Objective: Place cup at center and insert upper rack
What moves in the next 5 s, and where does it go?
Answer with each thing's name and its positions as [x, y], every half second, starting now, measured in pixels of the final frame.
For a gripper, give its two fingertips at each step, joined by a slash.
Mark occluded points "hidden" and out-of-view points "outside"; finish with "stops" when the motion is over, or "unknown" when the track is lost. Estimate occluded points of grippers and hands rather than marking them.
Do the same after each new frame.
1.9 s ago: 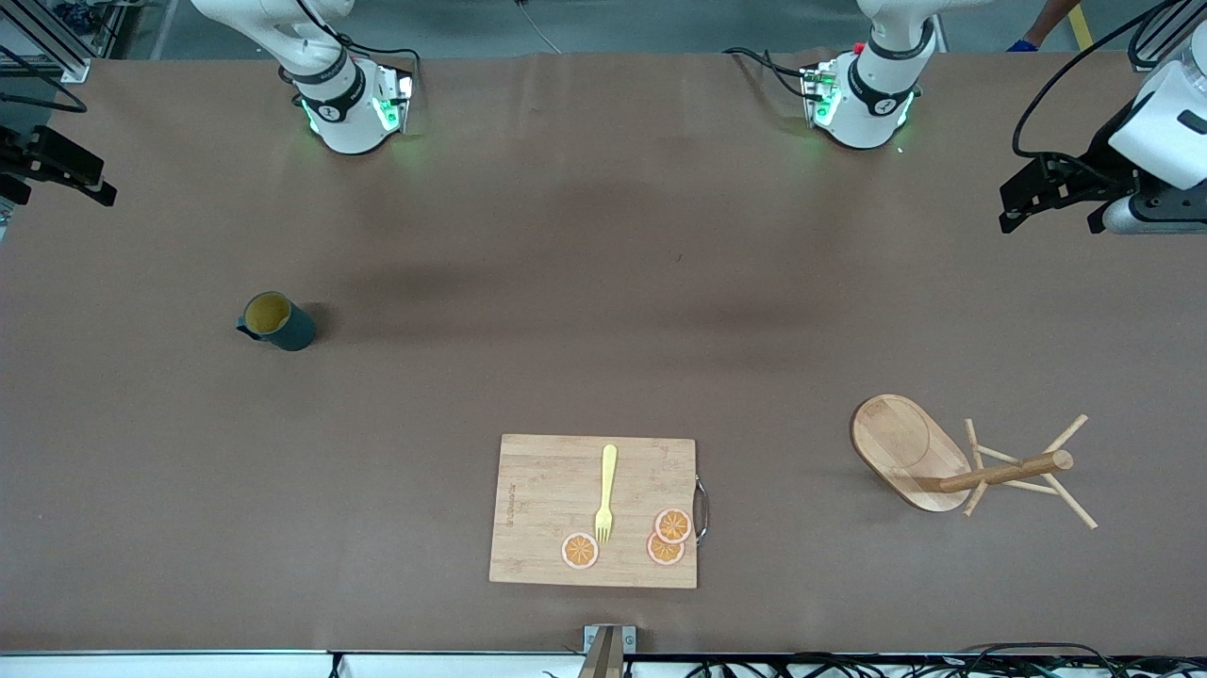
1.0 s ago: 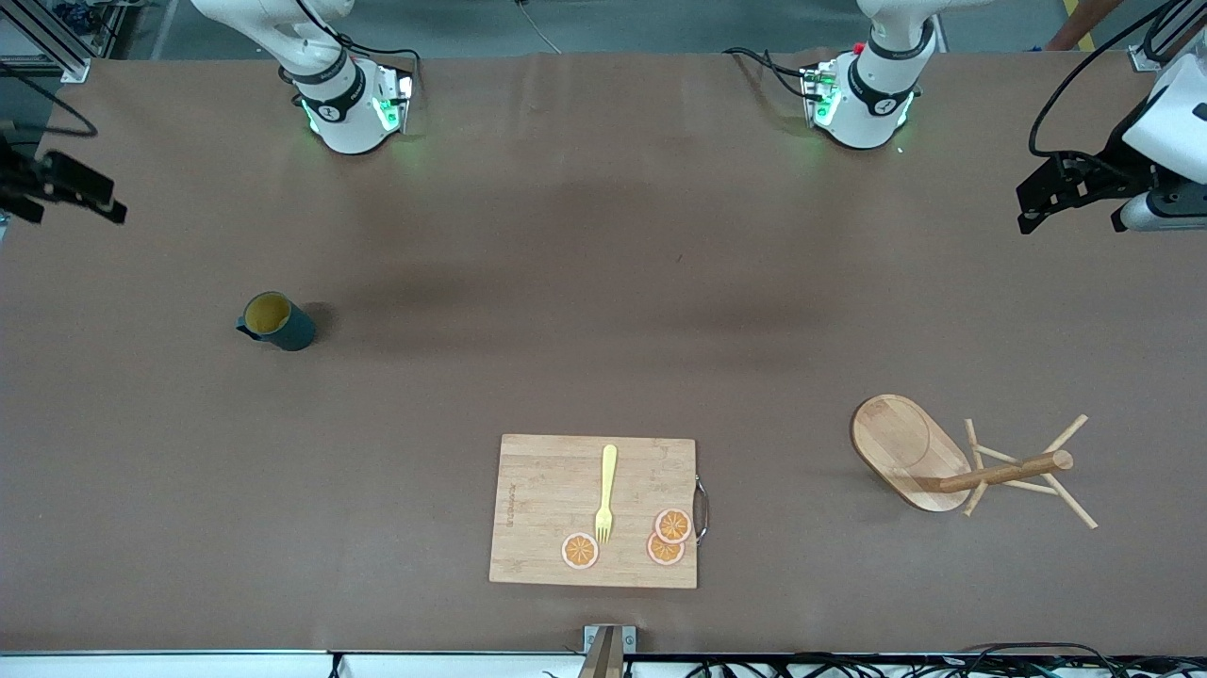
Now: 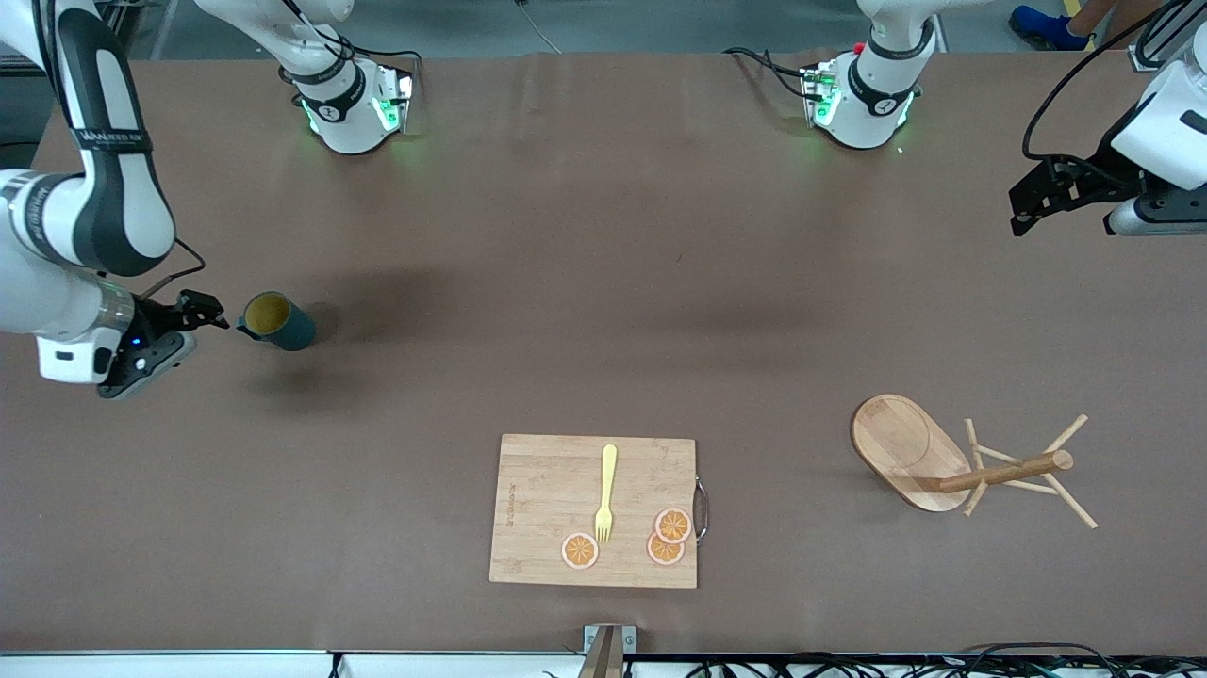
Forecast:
teal mug with yellow interior: [277, 322] [277, 322] [278, 322] [284, 317] [314, 309] [417, 294] [520, 279] [603, 289] [627, 300] [639, 300] [641, 299]
robot's left gripper: [1019, 230]/[1104, 228] [1016, 232]/[1101, 230] [1014, 234]/[1098, 233] [1013, 236]/[1096, 235] [1015, 237]/[1098, 235] [1017, 236]/[1101, 235] [1013, 241]/[1097, 240] [1008, 251]/[1091, 251] [1015, 252]/[1098, 251] [1026, 255]/[1107, 249] [1026, 256]/[1107, 247]
robot's right gripper: [176, 359]/[222, 324] [217, 358]/[253, 317] [239, 356]/[271, 316] [252, 346]/[274, 318] [266, 322]/[268, 320] [336, 302]/[339, 301] [490, 275]/[492, 275] [587, 281]/[589, 282] [604, 297]/[606, 297] [615, 296]/[617, 296] [621, 295]/[624, 295]

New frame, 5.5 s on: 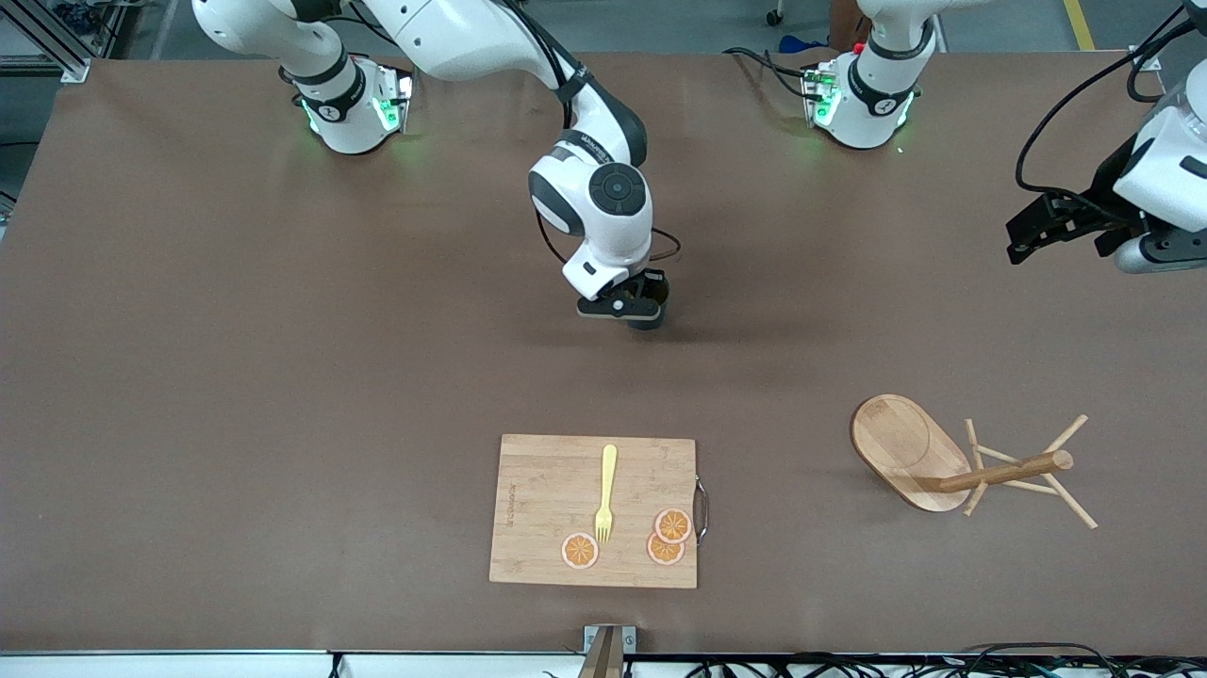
robot's left gripper: [1015, 257]/[1095, 250] [901, 267]/[978, 271] [761, 293]/[828, 293] [680, 276]/[741, 261] [604, 260]/[652, 233] [589, 260]/[628, 231] [598, 273]/[630, 244] [603, 293]/[630, 267] [608, 298]/[632, 276] [618, 296]/[628, 286] [610, 298]/[618, 291]
robot's right gripper: [611, 297]/[635, 298] [602, 291]/[653, 293] [501, 322]/[558, 317] [302, 312]/[364, 308] [160, 295]/[227, 299] [66, 292]/[136, 299] [71, 291]/[142, 297] [72, 278]/[142, 284] [83, 246]/[157, 247] [76, 195]/[153, 195] [67, 181]/[146, 181]

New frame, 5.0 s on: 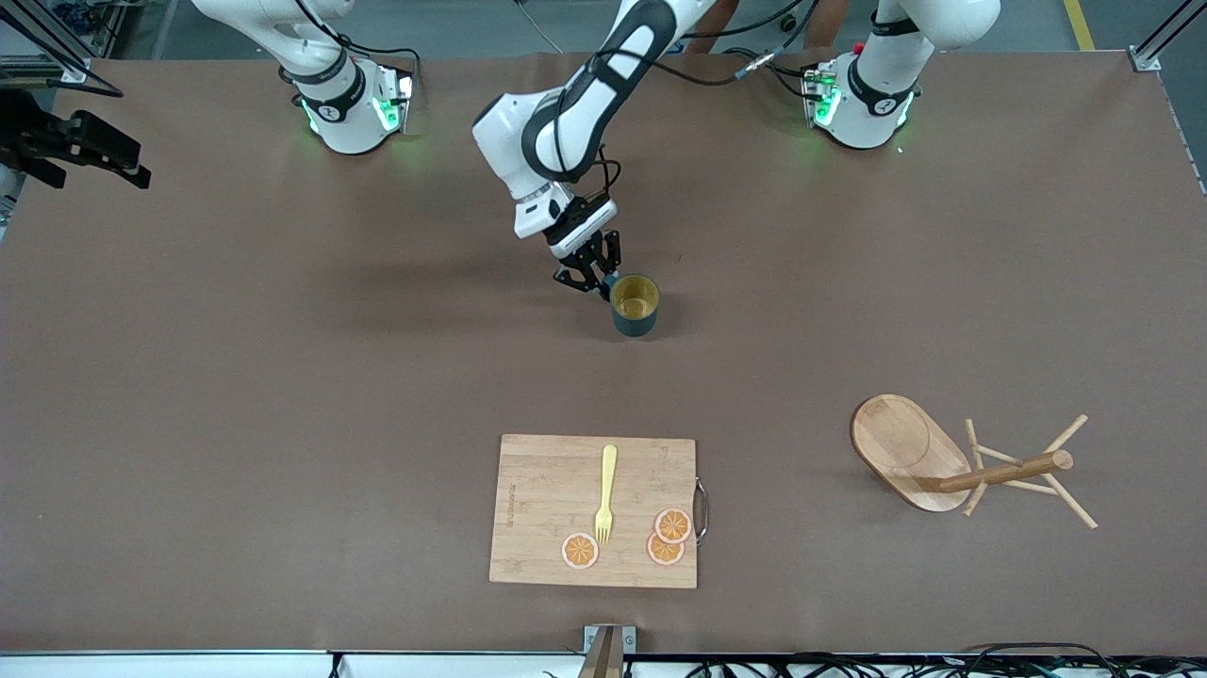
teal mug with yellow interior: [634, 305] [676, 306] [790, 342] [856, 370] [922, 398] [951, 415] [962, 427] [974, 439] [974, 446] [974, 451] [973, 456]
robot's left gripper: [610, 298]/[618, 291] [634, 294]/[643, 284] [757, 326]/[764, 314] [885, 364]/[887, 351] [940, 387]/[938, 374] [955, 404]/[952, 391] [972, 414]/[968, 403] [995, 421]/[989, 411] [994, 427]/[987, 418] [1002, 433]/[985, 413] [1011, 392]/[1001, 359]
robot's right gripper: [67, 181]/[146, 181] [54, 172]/[132, 173] [38, 171]/[118, 172] [40, 179]/[120, 180] [58, 188]/[136, 188] [63, 189]/[140, 188] [74, 191]/[151, 188] [78, 192]/[155, 189] [69, 198]/[147, 195] [59, 204]/[140, 194] [51, 200]/[131, 192]

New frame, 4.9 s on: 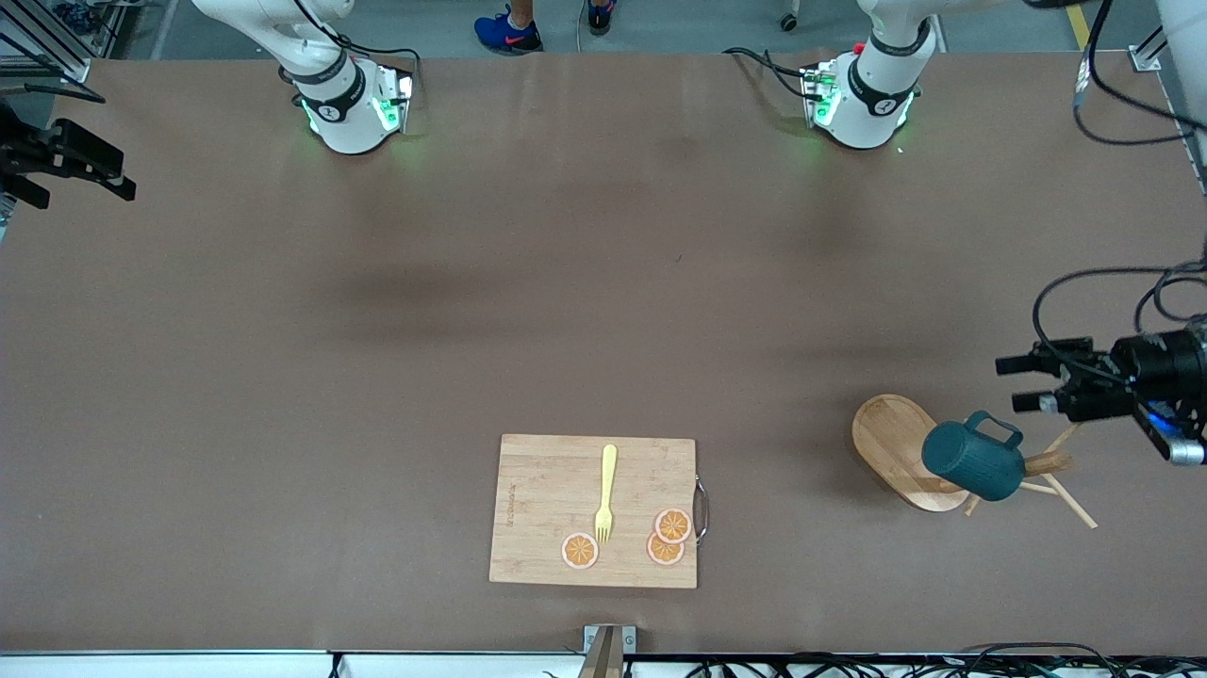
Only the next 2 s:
robot's left gripper: [1016, 406]/[998, 371] [985, 336]/[1034, 314] [1003, 302]/[1077, 295] [1023, 245]/[1099, 245] [1027, 211]/[1103, 209]

